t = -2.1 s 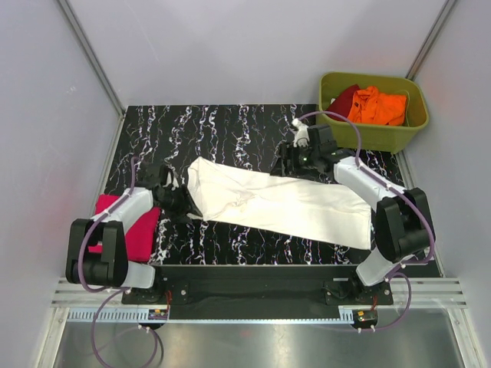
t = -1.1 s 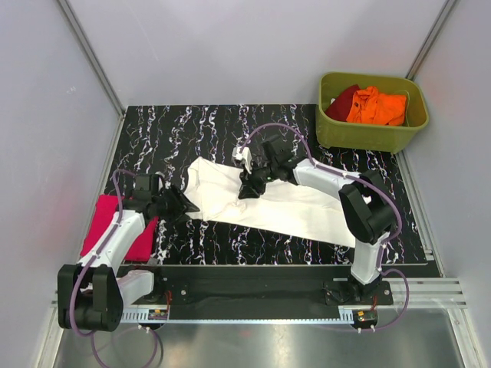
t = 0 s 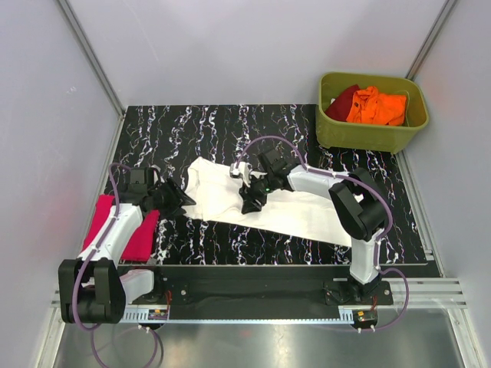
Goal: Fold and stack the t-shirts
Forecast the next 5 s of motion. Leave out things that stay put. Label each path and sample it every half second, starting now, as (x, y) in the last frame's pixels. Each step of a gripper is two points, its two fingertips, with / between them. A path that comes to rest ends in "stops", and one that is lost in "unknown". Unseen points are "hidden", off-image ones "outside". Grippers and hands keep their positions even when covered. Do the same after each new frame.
robot's left gripper: (186, 211)/(194, 203) (184, 207)/(194, 198) (187, 194)/(199, 186) (191, 183)/(204, 174) (209, 182)/(217, 179) (207, 180)/(215, 178) (209, 176)/(209, 176) (212, 154)/(212, 154) (211, 164)/(212, 164) (194, 164)/(211, 159) (203, 188)/(217, 174)
robot's right gripper: (242, 213)/(243, 204) (239, 199)/(239, 199) (246, 181)/(246, 181) (248, 179)/(248, 179) (248, 178)/(248, 178) (247, 177)/(247, 177) (247, 177)/(247, 177) (249, 176)/(249, 176) (251, 177)/(251, 177) (256, 173)/(276, 166) (280, 176)/(304, 172)

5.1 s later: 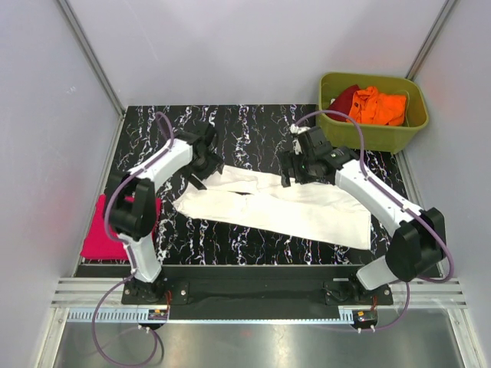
white t-shirt: (275, 204) (264, 193) (252, 181) (247, 175) (246, 174) (243, 179) (237, 188) (230, 199) (231, 195) (241, 185) (246, 184)
robot's left gripper: (205, 188)/(219, 174) (208, 197)/(218, 182) (184, 165)/(200, 152) (182, 137)/(201, 127) (185, 104)/(205, 90) (174, 140)/(197, 130) (160, 157)/(186, 148) (195, 161)/(217, 156) (208, 161)/(226, 155) (231, 146)/(248, 141) (229, 140)/(252, 142)
robot's right gripper: (282, 182)/(306, 178) (290, 194)/(315, 190) (283, 196)/(307, 193) (274, 176)/(295, 173) (279, 190)/(298, 185) (278, 201)/(298, 195) (250, 240)/(272, 232) (253, 210)/(279, 206) (277, 202)/(303, 200) (284, 196)/(309, 196) (273, 200)/(294, 202)

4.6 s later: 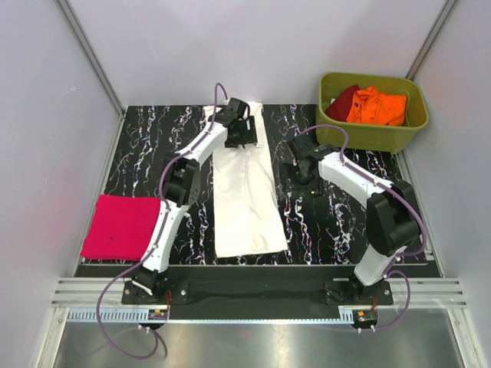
robot's left gripper: (238, 146)/(255, 143) (221, 133)/(245, 134) (197, 231)/(216, 227) (202, 249)/(220, 241) (213, 254)/(227, 246) (217, 255)/(225, 249) (220, 257)/(220, 257) (210, 261)/(219, 254) (215, 245)/(230, 242) (255, 248)/(265, 251) (257, 250)/(263, 252)
robot's right gripper: (282, 198)/(306, 198) (275, 209)/(294, 210) (281, 237)/(292, 240) (281, 246)/(292, 249) (281, 250)/(290, 253) (279, 252)/(286, 255) (284, 255)/(284, 255) (285, 254)/(292, 257) (282, 248)/(292, 252) stops

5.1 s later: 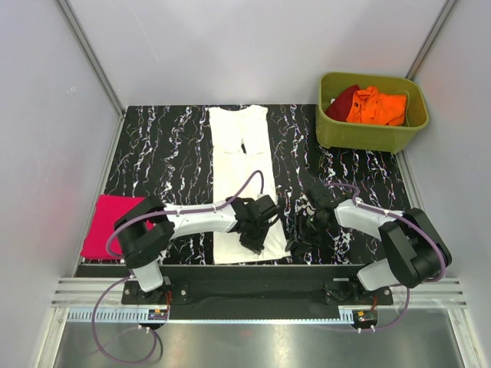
robot's left gripper: (259, 251)/(261, 252) (258, 248)/(258, 248) (247, 257)/(249, 257) (241, 252)/(247, 252) (253, 256)/(253, 256) (244, 240)/(256, 241) (199, 267)/(212, 264) (203, 266)/(214, 262) (211, 262)/(221, 257) (213, 263)/(218, 260) (219, 243)/(219, 243)
robot's right gripper: (286, 249)/(295, 253) (281, 248)/(292, 252) (278, 248)/(289, 253) (275, 232)/(281, 235) (273, 253)/(273, 253) (273, 251)/(284, 255) (277, 257)/(287, 261) (273, 260)/(281, 264) (273, 260)/(280, 264) (273, 259)/(275, 260) (273, 248)/(273, 248)

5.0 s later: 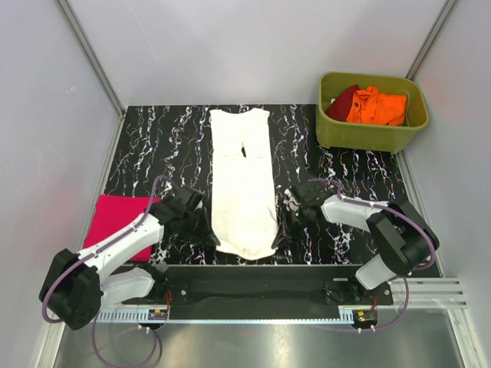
white t-shirt: (243, 185) (242, 168) (242, 159) (242, 158) (242, 157) stops
robot's left gripper: (219, 243)/(219, 243) (216, 201)/(216, 201) (215, 172)/(215, 172) (216, 167)/(216, 167) (216, 167)/(216, 167) (206, 147)/(213, 144) (234, 168)/(235, 167) (234, 165)/(234, 165) (230, 159)/(232, 158) (232, 190)/(232, 190) (230, 200)/(230, 200)
robot's right gripper: (273, 248)/(273, 248) (267, 199)/(267, 199) (266, 166)/(266, 166) (268, 167)/(268, 167) (265, 162)/(267, 162) (269, 146)/(278, 152) (265, 164)/(266, 165) (256, 160)/(256, 160) (263, 155)/(264, 156) (251, 188)/(251, 188) (272, 197)/(272, 197)

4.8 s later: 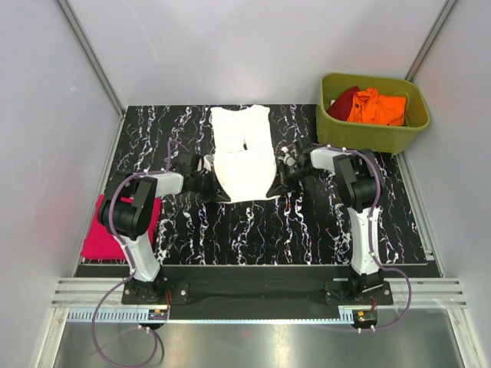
white t-shirt: (245, 155) (245, 155) (245, 160) (245, 178) stops
robot's left gripper: (230, 200)/(230, 200) (228, 193)/(228, 192) (227, 198)/(227, 198) (223, 228)/(225, 228) (206, 212)/(223, 208) (204, 239)/(214, 234) (214, 237)/(221, 228) (216, 237)/(223, 229) (218, 238)/(223, 233) (223, 235)/(223, 235) (222, 235)/(222, 235)
robot's right gripper: (267, 196)/(267, 196) (272, 188)/(272, 188) (270, 198)/(270, 198) (280, 220)/(281, 220) (286, 189)/(308, 193) (286, 217)/(295, 221) (280, 219)/(285, 222) (280, 218)/(285, 221) (281, 221)/(286, 224) (280, 225)/(287, 230) (278, 222)/(283, 226)

